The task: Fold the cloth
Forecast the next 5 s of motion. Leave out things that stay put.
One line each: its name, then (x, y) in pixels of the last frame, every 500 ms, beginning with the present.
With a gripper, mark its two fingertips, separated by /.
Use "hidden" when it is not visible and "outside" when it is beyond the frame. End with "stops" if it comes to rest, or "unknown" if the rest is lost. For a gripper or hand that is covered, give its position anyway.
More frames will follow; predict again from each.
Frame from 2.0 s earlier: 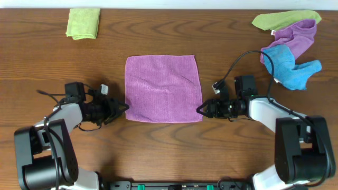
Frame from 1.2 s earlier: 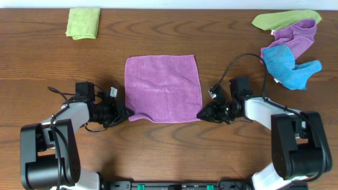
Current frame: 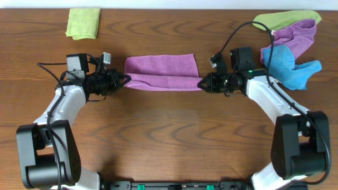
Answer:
purple cloth: (163, 73) (162, 71) (161, 67) stops
left gripper: (131, 78)/(129, 80) (130, 68)/(129, 69) (130, 58)/(129, 60) (132, 56)/(130, 57) (132, 60)/(128, 64) (124, 56)/(121, 59) (132, 60)/(130, 61) (134, 63)/(133, 64) (135, 65)/(133, 67) (135, 67)/(134, 68) (136, 68)/(134, 69)
right gripper: (198, 84)/(199, 85) (194, 71)/(195, 72) (191, 60)/(193, 62) (192, 60)/(194, 62) (190, 65)/(195, 67) (195, 57)/(199, 59) (197, 58)/(199, 59) (198, 60)/(199, 61) (195, 61)/(200, 63) (191, 62)/(201, 65) (189, 63)/(200, 67)

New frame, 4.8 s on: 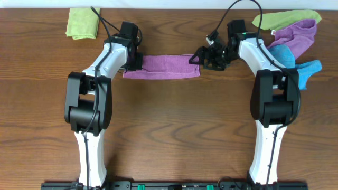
purple cloth: (161, 67) (161, 67) (161, 68) (163, 69) (193, 70) (191, 67) (188, 67) (183, 68) (177, 70) stops
left gripper: (136, 68)/(134, 69) (136, 68)/(134, 69) (136, 68)/(134, 69) (137, 49)/(135, 50) (121, 32)/(119, 34) (118, 33)/(116, 35) (113, 35)/(112, 37) (111, 37)/(110, 39) (111, 37)/(110, 39) (112, 36)/(111, 38) (111, 32)/(109, 35)
right gripper: (189, 62)/(200, 66) (189, 65)/(199, 68) (190, 68)/(198, 70) (193, 70)/(196, 71) (224, 62)/(227, 63) (200, 56)/(202, 56) (188, 60)/(190, 60) (181, 66)/(183, 66) (174, 72)/(176, 71) (160, 81)/(162, 81) (154, 87)/(161, 85)

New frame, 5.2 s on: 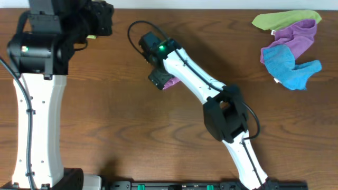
purple cloth: (175, 69) (175, 69) (175, 69) (175, 69) (175, 69) (176, 69) (174, 71) (171, 73) (166, 70) (143, 45) (88, 6)
left gripper: (110, 25)/(108, 31) (128, 39)/(123, 46) (144, 52)/(137, 60) (151, 61)/(146, 68) (157, 71)/(155, 75) (163, 72)/(160, 78) (166, 74)/(162, 79) (165, 76)/(162, 80) (157, 73)/(155, 76) (139, 47)/(137, 49) (88, 8)/(87, 10)
right gripper: (157, 84)/(164, 83) (186, 62)/(190, 63) (207, 46)/(210, 47) (199, 50)/(201, 52) (190, 54)/(192, 56) (188, 58)/(190, 59) (184, 61)/(186, 63) (179, 64)/(182, 65) (183, 64)/(185, 66) (196, 61)/(198, 62) (195, 62)/(198, 63)

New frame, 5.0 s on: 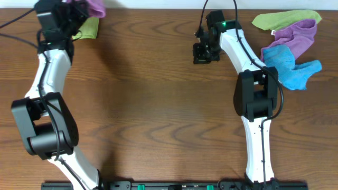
purple cloth: (88, 6) (84, 5) (87, 15) (85, 17) stops
left gripper: (88, 8)/(87, 10) (83, 4)/(82, 6) (90, 5)/(87, 15) (72, 7)/(75, 17) (55, 8)/(63, 19) (47, 11)/(57, 26) (75, 37)/(79, 57) (102, 62)/(101, 88) (105, 78)/(104, 106) (106, 93)/(105, 122) (108, 107)/(107, 138)
right gripper: (195, 62)/(198, 63) (196, 64)/(198, 65) (196, 65)/(198, 66) (196, 65)/(198, 66) (197, 62)/(200, 63) (210, 49)/(213, 53) (237, 51)/(241, 67) (265, 53)/(269, 80) (268, 84)/(275, 116) (271, 111)/(277, 146) (273, 139)/(280, 177)

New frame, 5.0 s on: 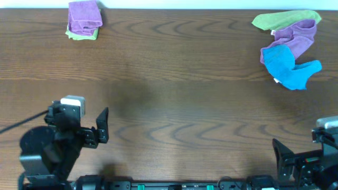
left gripper: (108, 107)/(107, 138) (115, 113)/(115, 141) (122, 119)/(122, 145) (120, 118)/(121, 144) stops
right gripper: (273, 139)/(280, 177) (273, 139)/(280, 177) (273, 139)/(280, 177) (273, 139)/(280, 177) (273, 139)/(280, 177) (267, 134)/(272, 170) (255, 126)/(259, 159) (242, 128)/(243, 156) (234, 133)/(235, 157) (231, 135)/(233, 158) (231, 135)/(232, 158)

